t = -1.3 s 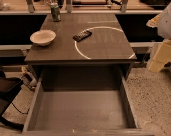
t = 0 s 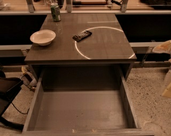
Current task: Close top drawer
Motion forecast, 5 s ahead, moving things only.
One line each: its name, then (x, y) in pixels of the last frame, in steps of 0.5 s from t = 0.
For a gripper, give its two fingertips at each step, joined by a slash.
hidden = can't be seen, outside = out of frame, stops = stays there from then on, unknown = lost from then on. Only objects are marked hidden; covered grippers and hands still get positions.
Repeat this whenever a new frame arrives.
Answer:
gray top drawer: (82, 105) (82, 105) (82, 105) (82, 105) (82, 105) (82, 105) (82, 105) (82, 105) (82, 103) (82, 99) (82, 95)
robot gripper with yellow fingers: (153, 50)/(162, 96) (155, 86)/(159, 104) (156, 118)/(159, 126) (155, 129)/(157, 133) (149, 133)/(152, 135) (144, 134)/(147, 135) outside outside outside outside (104, 130)/(106, 135)

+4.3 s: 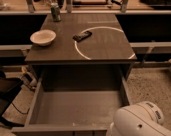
gray top drawer: (82, 101) (82, 96) (82, 92) (82, 88) (82, 84) (82, 84) (82, 80) (82, 76) (81, 73) (81, 73) (81, 71)
robot gripper with yellow fingers: outside (104, 130)/(106, 135) (103, 124)/(106, 131) (102, 115)/(104, 124) (100, 107)/(103, 116) (98, 106)/(101, 115) (95, 101)/(97, 109) (93, 95)/(95, 104) (92, 92)/(94, 101) (91, 89)/(93, 97) (90, 87)/(92, 96)

